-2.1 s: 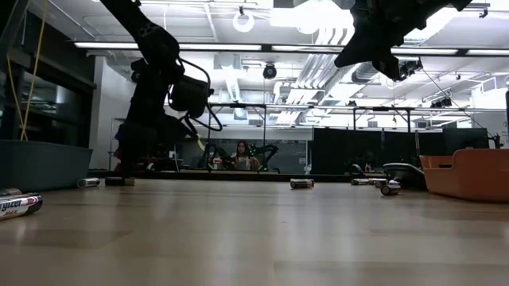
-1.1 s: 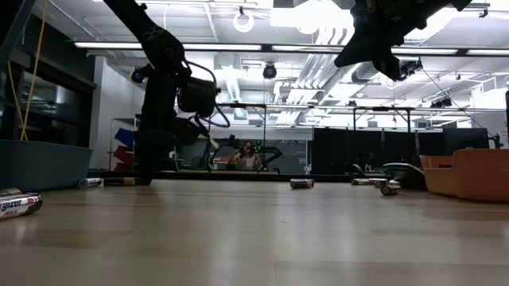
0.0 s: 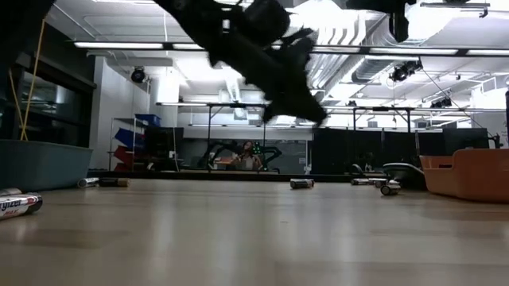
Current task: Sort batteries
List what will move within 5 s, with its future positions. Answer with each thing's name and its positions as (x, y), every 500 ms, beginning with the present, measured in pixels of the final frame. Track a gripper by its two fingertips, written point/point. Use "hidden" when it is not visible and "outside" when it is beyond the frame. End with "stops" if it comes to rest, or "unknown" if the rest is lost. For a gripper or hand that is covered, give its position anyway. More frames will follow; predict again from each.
small black and copper battery: (320, 122) (397, 130) (475, 138) hidden hidden hidden hidden hidden hidden hidden hidden
small silver battery: (6, 195) (6, 195) (6, 195) (6, 195) (6, 195) (6, 195) (6, 195) (69, 180) (146, 161) (250, 136) (417, 97)
silver Energizer battery: (14, 207) (14, 207) (14, 207) (14, 207) (14, 207) (14, 207) (14, 207) (21, 208) (30, 209) (43, 210) (73, 213)
robot's left gripper: (324, 118)/(325, 116) (439, 98)/(442, 95) (458, 124)/(476, 108) (320, 117)/(327, 108) (182, 132)/(183, 123) (23, 121)/outside (48, 189)/outside (25, 209)/outside (25, 213)/(14, 213) (249, 128)/(249, 128) (439, 91)/(441, 90)
robot's right gripper: (345, 6)/(345, 6) (345, 11)/(345, 11) (345, 10)/(345, 10) (345, 10)/(345, 10) (344, 11)/(344, 11) (339, 25)/(339, 25) (343, 36)/(343, 36) (345, 40)/(345, 40) (346, 42)/(346, 42) (344, 34)/(344, 34) (342, 2)/(342, 2)

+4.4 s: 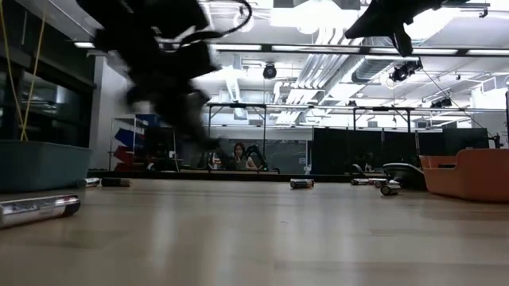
small silver battery: (208, 146) (417, 97) hidden hidden hidden hidden hidden hidden hidden hidden hidden
silver Energizer battery: (37, 210) (67, 213) (95, 215) (128, 217) (154, 218) (182, 219) (214, 221) (178, 194) (78, 94) (73, 93) hidden
robot's left gripper: (208, 151)/(207, 151) (411, 100)/(413, 100) (443, 103)/(463, 95) (280, 95)/(287, 80) (173, 45)/(178, 29) (171, 34)/(172, 17) (170, 34)/(170, 16) outside outside outside outside
robot's right gripper: (345, 36)/(345, 36) (342, 11)/(342, 11) outside outside/(331, 15) (303, 38)/(318, 75) (193, 101)/(240, 125) (217, 208)/(271, 215) (151, 180)/(158, 182) (80, 84)/(83, 88) (56, 94)/(59, 98) (20, 80)/(45, 115)

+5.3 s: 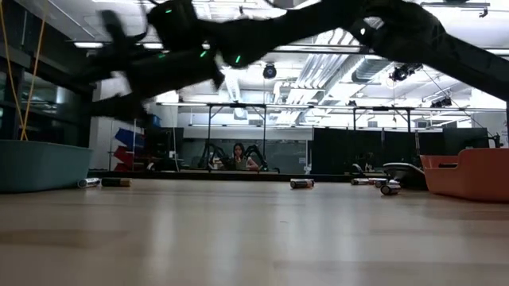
silver battery: (89, 183) (89, 183) (89, 183) (89, 183) (107, 183) (133, 182) (160, 181) (180, 181) (196, 181) (207, 180) (216, 180)
black and copper battery: (116, 182) (116, 182) (116, 182) (116, 182) (119, 182) (137, 182) (161, 181) (182, 181) (199, 180) (209, 180) (218, 180)
blue-grey plastic bin: (33, 166) (33, 166) (33, 166) (33, 166) (53, 167) (71, 167) stops
robot's left gripper: outside outside (41, 125)/(41, 125) (36, 156)/(36, 156) (66, 176)/(66, 176) (105, 166)/(105, 166) (63, 160)/(63, 160) (70, 125)/(70, 125) (159, 69)/(159, 69) (168, 57)/(168, 57) (175, 52)/(175, 52)
robot's right gripper: (66, 82)/(80, 107) (263, 104)/(263, 104) (320, 108)/(320, 108) (326, 108)/(326, 108) (320, 103)/(320, 103) (319, 102)/(319, 102) (314, 97)/(314, 97) (294, 82)/(294, 82) (321, 148)/(326, 148) (360, 166)/(373, 164) (369, 172)/(382, 169)

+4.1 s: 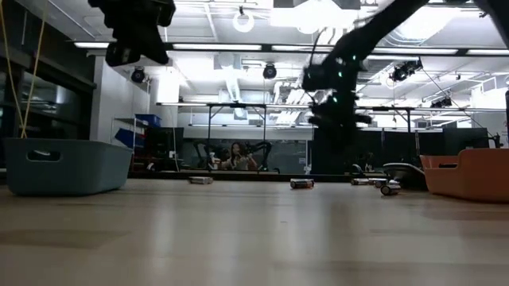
silver battery: (200, 180) (209, 180) (218, 180) (227, 180) stops
black and copper battery: (202, 180) (211, 180) (220, 180) (229, 180) stops
dark battery: (378, 181) (378, 181) (378, 181) (378, 181) (378, 181) (378, 181) (355, 134) (227, 103) (97, 85) hidden hidden
silver battery: hidden hidden hidden hidden hidden hidden hidden hidden hidden (501, 202) (486, 202)
robot's left gripper: (164, 64)/(164, 64) (171, 54)/(171, 54) (175, 52)/(175, 52) (174, 51)/(174, 51) (176, 48)/(176, 48) (181, 43)/(181, 43) (206, 23)/(206, 23) outside outside outside outside
robot's right gripper: (335, 154)/(343, 153) (369, 171)/(382, 168) (371, 174)/(384, 171) (383, 182)/(396, 178) (382, 194)/(391, 192) (383, 194)/(386, 194) (349, 136)/(351, 137) (217, 98)/(219, 102) (81, 94)/(84, 100) (114, 103)/(134, 128) (289, 138)/(297, 141)

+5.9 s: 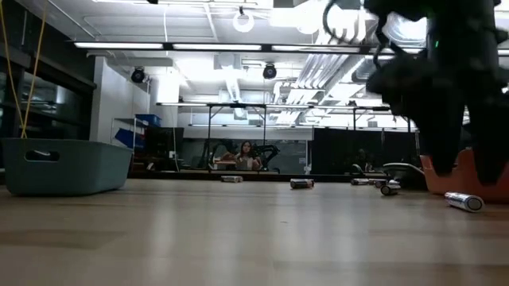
silver battery: (464, 202) (466, 202) (177, 106) (93, 122) hidden hidden hidden hidden hidden hidden hidden
black and copper battery: (303, 183) (303, 183) (303, 183) (303, 183) (303, 183) (303, 183) (284, 168) (206, 129) (130, 103) hidden hidden
robot's right gripper: (451, 178)/(492, 185) (464, 221)/(475, 222) (170, 105)/(173, 109) (85, 113)/(93, 123) (202, 126)/(215, 135) (295, 166)/(306, 168) (305, 189)/(310, 188) (182, 108)/(184, 111) (116, 113)/(119, 118) (94, 130)/(105, 141) (180, 99)/(193, 112)

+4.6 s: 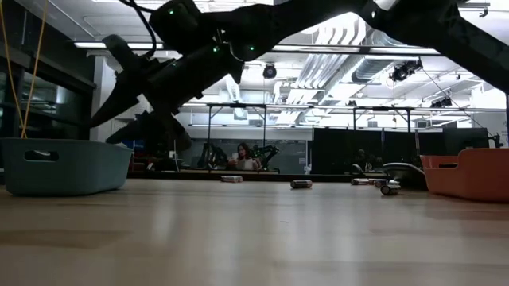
robot's left gripper: outside outside outside outside outside outside outside outside (227, 124)/(227, 124) (221, 159)/(221, 160) (218, 176)/(216, 178)
robot's right gripper: (95, 126)/(110, 141) (200, 109)/(212, 120) (232, 154)/(244, 161) (212, 159)/(219, 165) (224, 176)/(224, 176) (220, 176)/(220, 176) (228, 177)/(228, 177) (236, 150)/(236, 150) (301, 52)/(301, 52) (331, 8)/(331, 8) (322, 14)/(322, 14)

